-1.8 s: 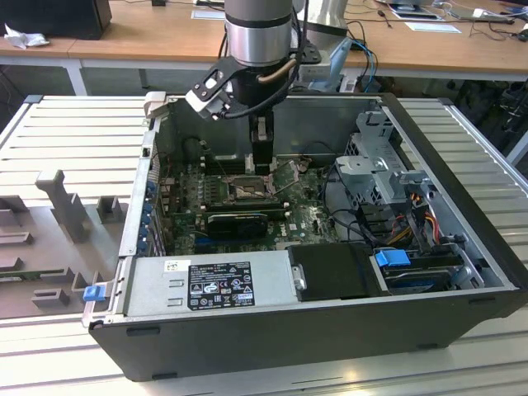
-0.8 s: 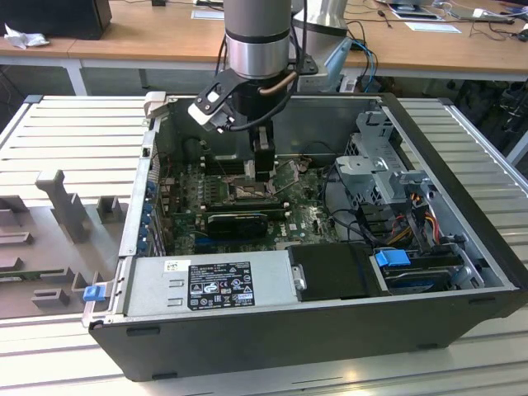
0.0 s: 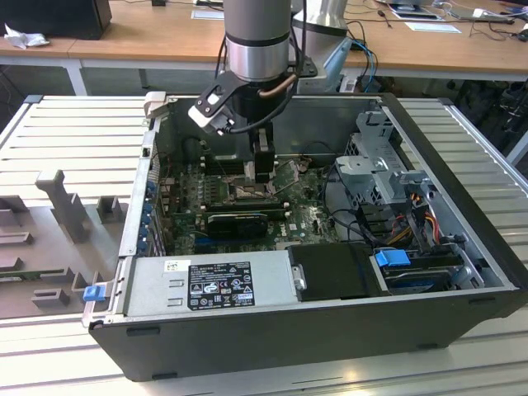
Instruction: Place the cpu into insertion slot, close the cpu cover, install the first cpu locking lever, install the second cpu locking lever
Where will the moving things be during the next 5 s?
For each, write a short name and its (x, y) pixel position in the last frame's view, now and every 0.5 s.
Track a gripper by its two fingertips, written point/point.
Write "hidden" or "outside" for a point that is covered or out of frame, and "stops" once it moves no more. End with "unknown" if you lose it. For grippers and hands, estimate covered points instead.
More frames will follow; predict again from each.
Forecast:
silver square CPU: (260, 172) (259, 173) (257, 176) (253, 180) (249, 183) stops
gripper: (262, 182)/(259, 164) (261, 184)/(259, 166) (261, 187)/(259, 169) (252, 190)/(250, 173) (250, 194)/(249, 177) stops

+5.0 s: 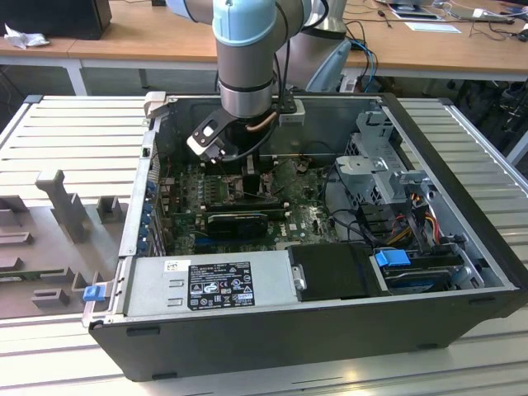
gripper: (250, 198)/(249, 179) (251, 197)/(249, 178) (251, 194)/(249, 177) (251, 189)/(250, 186) (250, 186)/(250, 186) (251, 185)/(251, 184) (252, 185)/(252, 185) (253, 183)/(253, 182) (254, 179)/(254, 179) (256, 175)/(256, 174) (260, 172)/(260, 171)

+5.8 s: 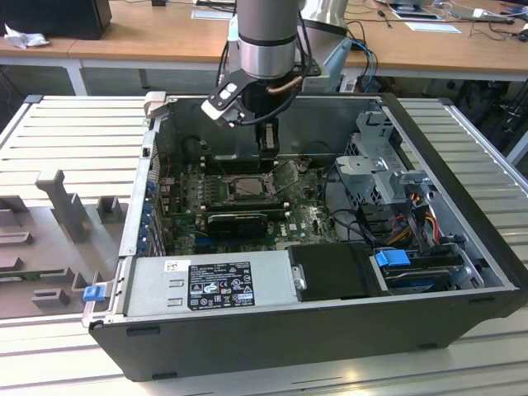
gripper: (265, 167)/(265, 167) (278, 167)/(278, 166) (283, 167)/(283, 166) (286, 167)/(286, 167) (289, 167)/(289, 167) (297, 167)/(297, 167) (299, 167)/(299, 167) (303, 167)/(302, 167) (308, 168)/(308, 168) (309, 172)/(309, 172) (306, 173)/(306, 173)

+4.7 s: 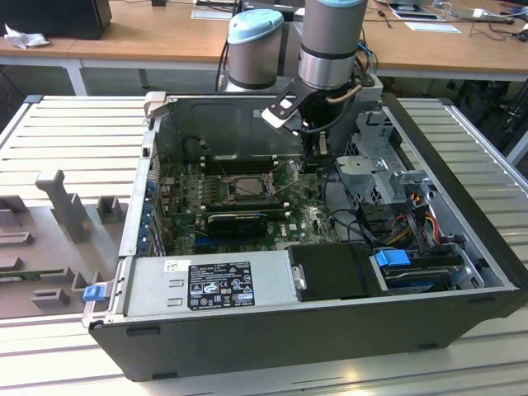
gripper: (308, 173)/(308, 173) (305, 173)/(305, 173) (303, 173)/(303, 173) (301, 173)/(301, 173) (299, 173)/(299, 173) stops

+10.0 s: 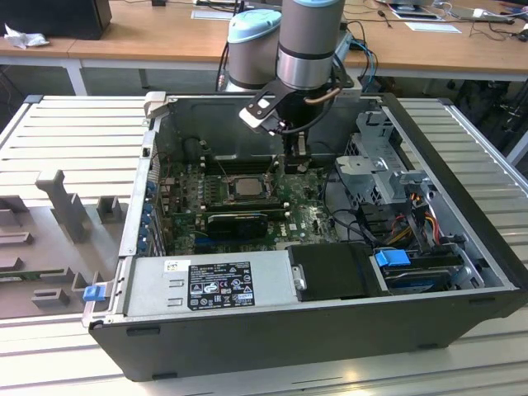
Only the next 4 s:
metal CPU socket cover: (274, 172) (274, 172) (273, 172) (272, 172) (271, 172) (270, 172) (263, 174) (255, 177) (251, 184)
gripper: (289, 173)/(289, 173) (289, 173)/(289, 173) (288, 173)/(288, 173) (286, 174)/(286, 173) (283, 174)/(283, 173) (282, 174)/(282, 173) (279, 174)/(279, 173) (273, 174)/(273, 174) (266, 179)/(266, 179)

